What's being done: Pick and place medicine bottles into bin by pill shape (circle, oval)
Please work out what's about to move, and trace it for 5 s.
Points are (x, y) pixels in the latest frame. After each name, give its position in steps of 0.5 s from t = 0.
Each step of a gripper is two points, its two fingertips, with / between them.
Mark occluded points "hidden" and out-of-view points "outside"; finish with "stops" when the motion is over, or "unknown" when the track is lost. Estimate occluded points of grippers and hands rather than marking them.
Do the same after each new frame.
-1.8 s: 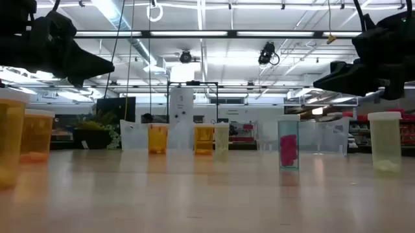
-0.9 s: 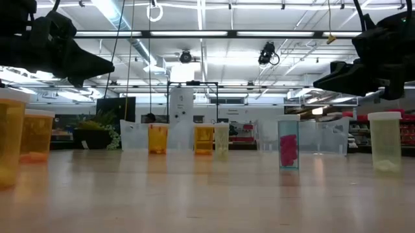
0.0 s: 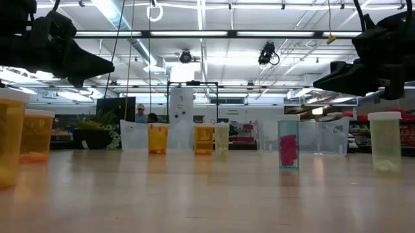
robot's left gripper: (114, 70)/(112, 68) (114, 70)/(112, 68) (114, 67)/(113, 62) (104, 56)/(101, 53) (115, 47)/(114, 43) (128, 73)/(128, 70) (138, 85)/(138, 83) (136, 105)/(137, 103) (130, 118)/(135, 113) (123, 129)/(131, 122) (134, 133)/(140, 127)

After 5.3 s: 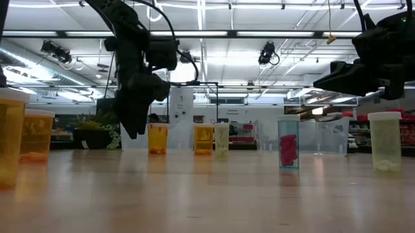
amber pill bottle: (158, 138) (158, 138) (158, 138) (158, 131) (160, 112) (164, 115) (162, 133) (157, 137) (147, 137) stops
robot's left gripper: (133, 140)/(140, 136) (143, 141)/(153, 136) (156, 139)/(165, 134) (156, 138)/(163, 134) (160, 109)/(167, 106) (165, 111)/(173, 110) (160, 135)/(167, 135) (153, 135)/(161, 135) (144, 136)/(152, 136) (152, 121)/(160, 121) (179, 117)/(182, 115)

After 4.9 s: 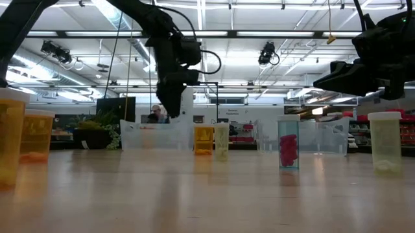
amber pill bottle: (204, 139) (204, 139) (204, 139) (204, 139) (204, 139) (204, 139) (197, 131) (189, 122) (181, 112) (178, 124) (179, 130)
robot's left gripper: (174, 118)/(178, 116) (187, 114)/(186, 115) (194, 114)/(190, 113) (196, 131)/(193, 130) (207, 134)/(205, 135) (206, 136)/(205, 136) (210, 118)/(210, 117) (208, 85)/(211, 83) (182, 104)/(186, 102) (177, 126)/(182, 126) (179, 127)/(185, 127)

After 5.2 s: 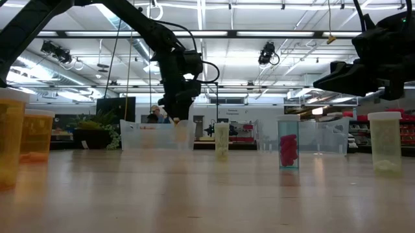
amber bottle with orange pills: (34, 136) (34, 136) (34, 136) (34, 136) (34, 136) (34, 136) (34, 136) (34, 136) (37, 136) (51, 136) (86, 131)
robot's left gripper: (179, 127)/(185, 127) (179, 127)/(185, 127) (170, 109)/(175, 104) (128, 101)/(127, 94) (50, 95)/(47, 89) outside (1, 127)/outside (29, 139)/(19, 140) (35, 139)/(30, 139) (54, 139)/(51, 138) (103, 127)/(105, 122)

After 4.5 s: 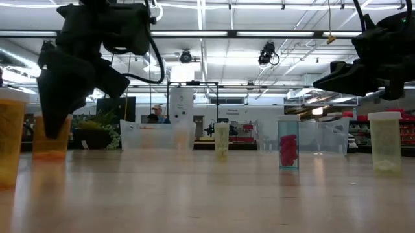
amber bottle with orange pills: (51, 136) (86, 131) (120, 126) (154, 120) (169, 105) (167, 127) (166, 131) (165, 135) stops
robot's left gripper: (54, 139)/(51, 138) (103, 127)/(105, 122) (152, 107)/(157, 104) (157, 121)/(161, 119) (173, 99)/(177, 96) (168, 127)/(173, 127) (164, 135)/(170, 135) (171, 111)/(174, 109) (164, 88)/(163, 82) (144, 69)/(137, 65) (54, 94)/(38, 96)

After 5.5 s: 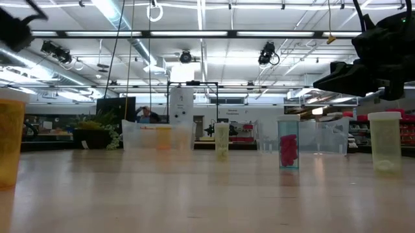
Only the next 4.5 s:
amber pill bottle: hidden hidden hidden hidden hidden (29, 127) (58, 120) (100, 114) (138, 113) (145, 114)
robot's left gripper: outside outside outside outside outside outside (44, 129)/(33, 122) (112, 115)/(108, 111) (136, 112)/(137, 114) (142, 112)/(144, 114)

